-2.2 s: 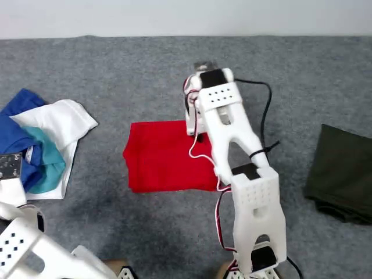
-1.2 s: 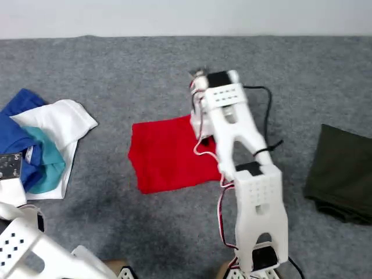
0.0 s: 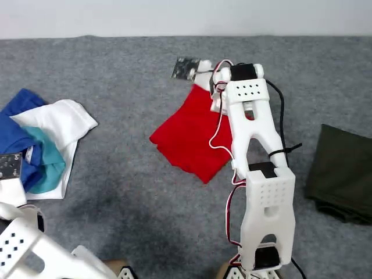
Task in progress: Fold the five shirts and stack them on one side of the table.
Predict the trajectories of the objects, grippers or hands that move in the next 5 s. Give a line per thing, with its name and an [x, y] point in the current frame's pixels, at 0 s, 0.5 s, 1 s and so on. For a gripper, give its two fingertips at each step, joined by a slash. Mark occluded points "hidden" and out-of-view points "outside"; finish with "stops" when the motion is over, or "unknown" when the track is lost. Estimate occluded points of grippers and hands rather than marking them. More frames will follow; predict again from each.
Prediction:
red shirt: [203, 132] [203, 132] [203, 132] [203, 132] [203, 132] [207, 134] [237, 139] [282, 129] [329, 142] [330, 159] [335, 160]
right gripper: [227, 112]/[231, 106] [224, 105]/[242, 95] [213, 114]/[235, 115] [204, 123]/[224, 128] [199, 132]/[215, 136] [210, 132]/[216, 134] [241, 132]/[247, 131] [287, 122]/[293, 121] [339, 133]/[345, 132] [341, 158]/[346, 157] [348, 159]/[353, 157]

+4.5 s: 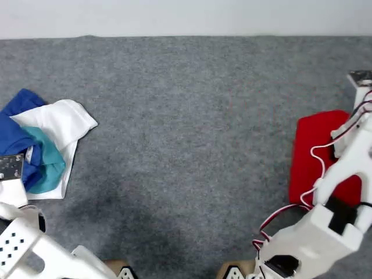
red shirt: [330, 159] [335, 160] [340, 161] [343, 162] [345, 163] stops
left gripper: [13, 206]/[21, 206] [13, 206]/[21, 206] [13, 206]/[21, 206] [13, 206]/[21, 206] [13, 207]/[21, 207] [13, 207]/[22, 207] [13, 207]/[22, 207] [13, 205]/[21, 206] [8, 197]/[21, 201] [4, 188]/[21, 197] [2, 174]/[20, 184]
right gripper: [341, 158]/[346, 157] [348, 159]/[353, 157] [355, 160]/[360, 158] [359, 161]/[365, 159] [360, 162]/[368, 160] [357, 164]/[368, 162] [346, 166]/[361, 165] [363, 160]/[369, 159] [350, 169]/[356, 169] [336, 179]/[344, 179] [325, 186]/[334, 187]

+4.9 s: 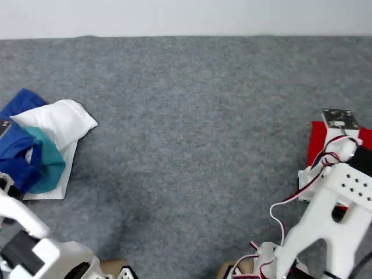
blue printed shirt: [16, 139] [20, 129] [25, 119] [68, 106] [117, 106] [135, 126] [152, 147] [163, 159] stops
teal shirt: [37, 160] [38, 162] [38, 163] [34, 164] [29, 164] stops
white shirt: [49, 146] [49, 146] [49, 146] [45, 152] [41, 159] [40, 160] stops
left gripper: [1, 181]/[21, 193] [4, 142]/[19, 149] [7, 103]/[16, 105] [56, 69]/[64, 74] [105, 60]/[117, 68] [109, 82]/[128, 88] [114, 105]/[140, 108] [76, 135]/[101, 145] [81, 185]/[103, 196] [86, 189]/[107, 201] [97, 193]/[111, 200]
right gripper: [325, 186]/[334, 187] [325, 186]/[334, 187] [325, 186]/[334, 187] [325, 186]/[334, 187] [317, 187]/[324, 188] [295, 190]/[302, 189] [272, 193]/[279, 191] [251, 199]/[257, 195] stops

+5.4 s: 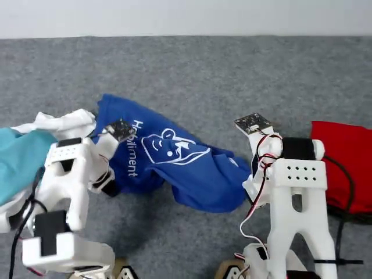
blue printed shirt: [163, 158] [166, 159] [156, 158] [131, 173] [131, 174] [130, 175] [130, 175] [131, 174] [134, 173] stops
left gripper: [108, 191]/[114, 194] [95, 157]/[99, 160] [67, 131]/[72, 135] [29, 157]/[33, 162] [34, 172]/[38, 177] [24, 174]/[41, 184] [26, 177]/[46, 189] [38, 156]/[59, 167] [54, 129]/[75, 138] [67, 112]/[89, 120] [77, 109]/[98, 117]
right gripper: [251, 199]/[257, 195] [251, 199]/[257, 195] [246, 201]/[252, 198] [234, 198]/[241, 193] [227, 164]/[241, 155] [215, 158]/[233, 148] [217, 161]/[227, 155] [224, 156]/[231, 152] [233, 150]/[239, 146] [238, 146]/[243, 142] [238, 146]/[243, 142]

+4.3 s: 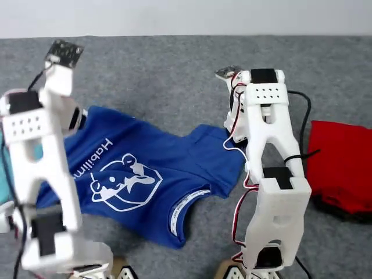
blue printed shirt: [135, 172] [135, 172] [135, 172] [135, 172] [136, 172] [141, 163] [148, 156] [159, 172] [165, 181] stops
left gripper: [63, 113]/[85, 121] [73, 110]/[94, 118] [84, 107]/[103, 115] [95, 108]/[111, 116] [109, 116]/[115, 121] [109, 93]/[114, 97] [102, 83]/[108, 86] [111, 135]/[117, 138] [109, 154]/[121, 162] [97, 157]/[117, 168] [96, 173]/[115, 182]
right gripper: [238, 146]/[243, 142] [238, 146]/[243, 142] [238, 146]/[243, 142] [238, 146]/[243, 142] [239, 142]/[244, 139] [245, 126]/[250, 123] [251, 119]/[256, 116] [250, 141]/[256, 138] [253, 154]/[258, 150] [256, 153]/[261, 149] [256, 153]/[261, 149]

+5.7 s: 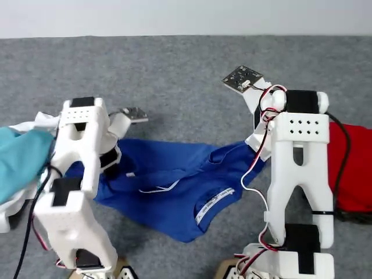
blue printed shirt: [165, 181] [170, 170] [174, 110] [183, 115] [188, 148] [189, 164] [185, 150] [184, 123] [187, 115] [185, 133] [187, 141]
left gripper: [107, 176]/[113, 178] [85, 129]/[91, 133] [51, 67]/[58, 71] [20, 76]/[28, 77] [8, 113]/[21, 115] [38, 119]/[49, 122] [77, 85]/[85, 87] [96, 47]/[102, 50] [107, 43]/[113, 46] [108, 89]/[114, 93] [110, 112]/[115, 115]
right gripper: [256, 153]/[261, 149] [270, 122]/[276, 119] [308, 34]/[316, 30] [349, 30]/[356, 28] [366, 76]/[371, 73] [338, 88]/[344, 84] [301, 60]/[307, 56] [281, 32]/[287, 29] [274, 29]/[279, 26] [270, 70]/[275, 66] [270, 105]/[275, 102]

